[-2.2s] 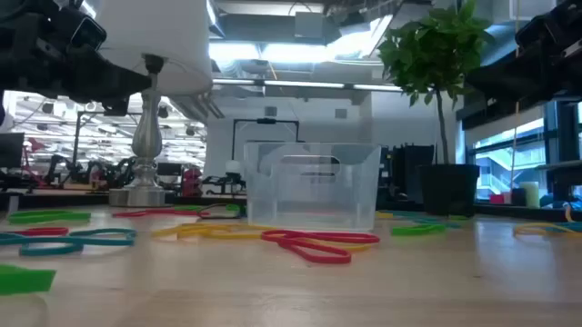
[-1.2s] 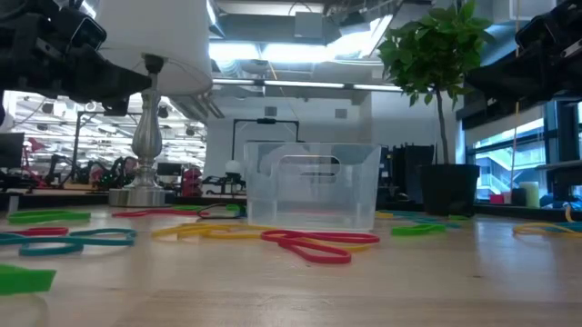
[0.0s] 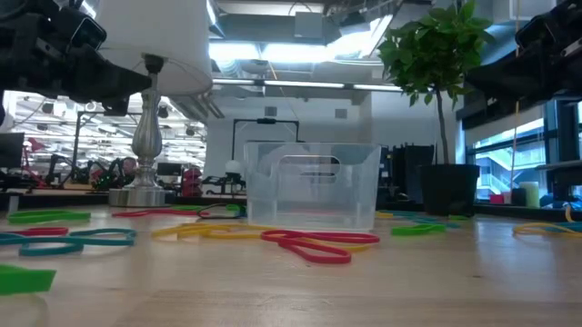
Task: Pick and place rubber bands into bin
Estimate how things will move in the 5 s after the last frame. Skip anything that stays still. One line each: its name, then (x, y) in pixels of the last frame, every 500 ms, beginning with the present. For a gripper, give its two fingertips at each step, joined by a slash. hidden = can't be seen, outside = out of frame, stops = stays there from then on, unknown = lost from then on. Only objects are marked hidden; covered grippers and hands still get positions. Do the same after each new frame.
teal rubber band: (433, 222) (433, 222) (433, 222) (433, 222) (433, 222) (433, 222) (433, 222) (433, 222) (435, 221) (441, 203) (418, 120)
robot's right gripper: (470, 74)/(468, 76) (468, 84)/(467, 84) (452, 76)/(452, 76) (418, 22)/(418, 22) (405, 57)/(405, 57) (434, 150)/(443, 149) (426, 205)/(451, 202) (426, 224)/(452, 226) (437, 231)/(453, 232) (455, 214)/(456, 214) (411, 93)/(411, 93)

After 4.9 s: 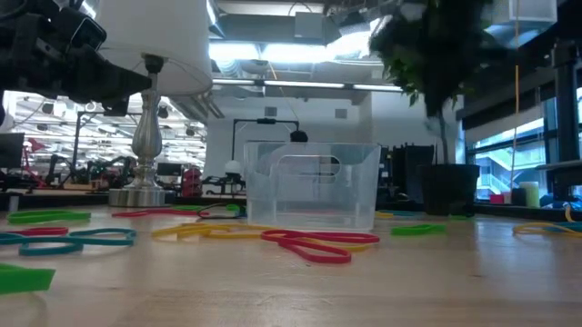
teal rubber band: (436, 130) (347, 80) (306, 157) (313, 187) (320, 216) stops
robot's left gripper: (150, 84)/(150, 83) (150, 83)/(150, 83) (150, 83)/(150, 83) (150, 83)/(150, 83) (150, 83)/(150, 83) (150, 83)/(150, 83) (151, 77)/(151, 76) (153, 69)/(153, 68) (154, 69)/(153, 69) (154, 70)/(154, 69) (158, 74)/(157, 73)
robot's right gripper: (430, 116)/(430, 116) (341, 63)/(341, 63) (307, 145)/(307, 145) (303, 207)/(305, 206) (298, 211)/(312, 210) (306, 118)/(315, 120) (376, 78)/(376, 78) (466, 100)/(466, 100) (480, 120)/(480, 120) (454, 106)/(454, 107) (449, 104)/(449, 104)

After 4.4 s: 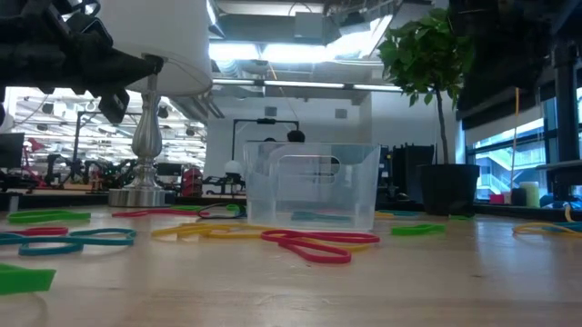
green rubber band: (49, 216) (49, 216) (49, 216) (49, 216) (49, 216) (49, 216) (49, 216) (49, 216) (48, 217) (88, 177) (211, 87)
robot's left gripper: (154, 69)/(153, 69) (154, 70)/(154, 69) (154, 61)/(154, 61) (150, 67)/(150, 67) (114, 92)/(114, 91) (82, 144)/(86, 145) (49, 186)/(51, 189) (47, 206)/(52, 215) (41, 221)/(42, 223) (77, 171)/(78, 171) (211, 74)/(211, 74)
robot's right gripper: (461, 110)/(461, 110) (450, 104)/(451, 105) (447, 103)/(447, 103) (487, 129)/(487, 129) (492, 100)/(492, 100) (500, 94)/(499, 95) (506, 93)/(505, 94) stops

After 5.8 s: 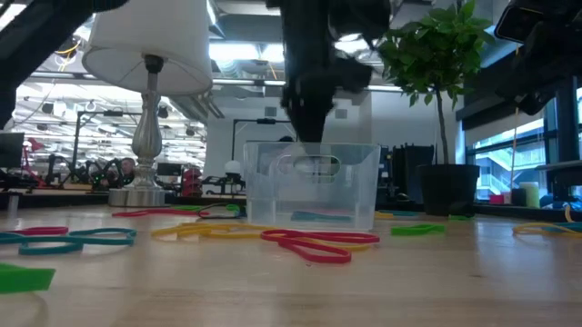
green rubber band: (314, 170) (315, 186) (316, 202) (316, 212) stops
yellow rubber band: (547, 229) (547, 229) (547, 229) (547, 229) (547, 229) (547, 229) (548, 229) (548, 229) (548, 229) (552, 196) (499, 107)
robot's left gripper: (313, 161)/(314, 161) (314, 182)/(318, 184) (316, 82)/(319, 81) (273, 57)/(273, 57) (207, 72)/(207, 72) (180, 87)/(179, 87) (180, 89)/(180, 89) (180, 89)/(180, 89) (187, 81)/(187, 81) stops
robot's right gripper: (504, 91)/(503, 92) (504, 91)/(504, 92) (504, 91)/(503, 92) (463, 67)/(462, 68) (496, 99)/(496, 99) (525, 153)/(531, 154) (525, 210)/(532, 207) (527, 234)/(525, 230) (550, 241)/(550, 240) (548, 169)/(548, 169) (510, 79)/(510, 79)

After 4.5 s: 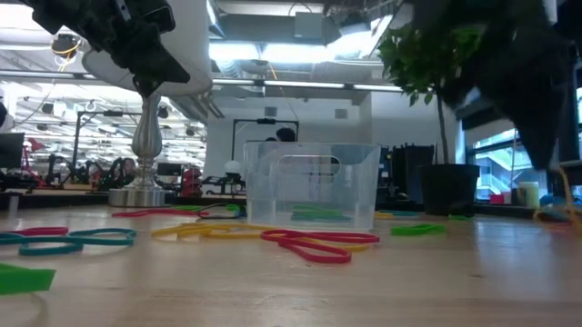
yellow rubber band: (552, 196) (499, 107) (429, 83) (359, 59) (322, 131) (318, 195) (309, 208) (305, 211) stops
robot's left gripper: (189, 79)/(189, 79) (189, 80)/(189, 79) (189, 80)/(189, 80) (189, 80)/(189, 80) (189, 80)/(189, 80) (189, 80)/(189, 80) (189, 81)/(189, 80) (193, 73)/(193, 73) (225, 90)/(224, 89) (222, 175)/(219, 173) (221, 215)/(219, 221)
robot's right gripper: (548, 169)/(548, 169) (510, 79)/(510, 79) (475, 44)/(475, 44) (363, 7)/(363, 7) (304, 105)/(304, 105) (315, 186)/(315, 186) (313, 185)/(321, 186) (332, 118)/(336, 122) (460, 109)/(463, 116) (503, 128)/(505, 137) (504, 128)/(503, 137)

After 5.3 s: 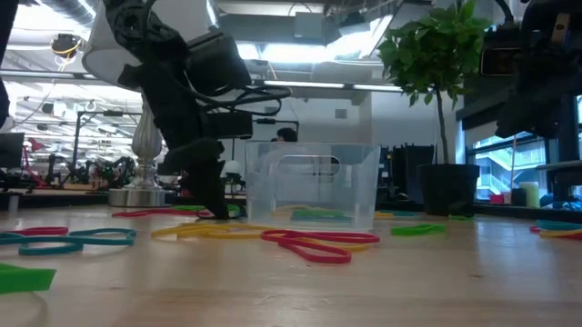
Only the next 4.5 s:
wide black rubber band: (219, 213) (264, 151) (308, 89) (318, 167) (313, 203) (312, 210) stops
robot's left gripper: (223, 219)/(223, 221) (212, 144)/(212, 144) (311, 74)/(311, 74) (325, 174)/(325, 174) (320, 191)/(321, 193) (322, 118)/(324, 115) (270, 70)/(269, 69) (209, 84)/(209, 84) (179, 115)/(179, 115) (174, 116)/(174, 116)
robot's right gripper: (505, 129)/(503, 137) (505, 129)/(503, 137) (504, 127)/(502, 135) (504, 127)/(502, 135) (504, 127)/(502, 135) (503, 125)/(501, 134) (476, 99)/(476, 104) (461, 83)/(461, 83) outside outside

